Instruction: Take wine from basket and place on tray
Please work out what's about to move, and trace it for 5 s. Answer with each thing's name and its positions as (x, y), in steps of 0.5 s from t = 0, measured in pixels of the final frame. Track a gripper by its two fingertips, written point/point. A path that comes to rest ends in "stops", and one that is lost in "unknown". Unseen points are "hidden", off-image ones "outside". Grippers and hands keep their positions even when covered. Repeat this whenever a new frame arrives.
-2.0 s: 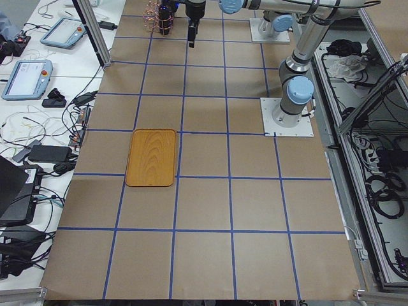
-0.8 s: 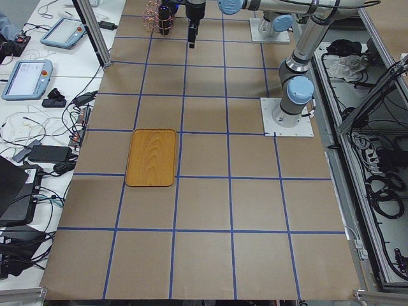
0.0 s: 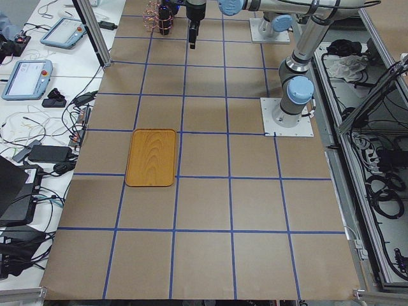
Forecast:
dark wine bottle: (168, 11) (168, 11) (168, 11) (168, 11) (168, 11) (168, 11) (168, 11) (167, 8) (167, 5) (167, 2) hidden

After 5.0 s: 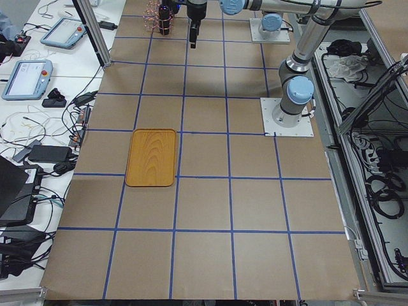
dark wine bottle: hidden hidden (176, 2) (181, 20) (185, 32) (186, 42) (188, 51) (189, 52) stops
robot's right gripper: outside outside outside outside (181, 18)/(182, 15) (183, 29)/(184, 26) (186, 33)/(187, 29) (188, 35)/(189, 32) (188, 36)/(190, 30) (186, 30)/(189, 20) (178, 5)/outside

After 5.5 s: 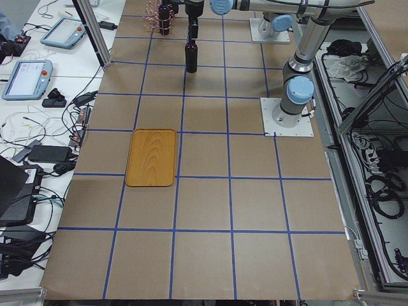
dark wine bottle: (191, 54) (191, 54) (191, 54) (191, 54) (191, 53) (191, 52) (191, 51) (183, 62) (173, 76) (166, 92) (160, 111)
robot's left gripper: (193, 43)/(191, 31) (190, 39)/(188, 27) (191, 40)/(188, 28) (192, 42)/(190, 31) (193, 42)/(191, 34) (194, 39)/(193, 35) (194, 37)/(193, 33) (190, 41)/(190, 37) (176, 57)/(176, 53) (166, 83)/(167, 77) (159, 104)/(161, 98)

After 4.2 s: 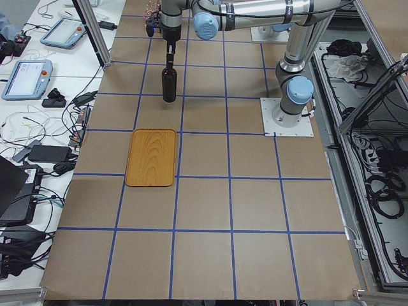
dark wine bottle: (169, 81) (163, 100) (158, 119) (156, 125) (156, 128) (156, 130) stops
robot's left gripper: (171, 67)/(171, 62) (164, 92)/(165, 86) (156, 109)/(158, 103) (154, 114)/(155, 108) (153, 117)/(155, 111) (154, 119)/(155, 113) (154, 121)/(155, 115) (155, 121)/(156, 111) (159, 98)/(161, 87) (173, 57)/(173, 48) (185, 43)/(186, 35)

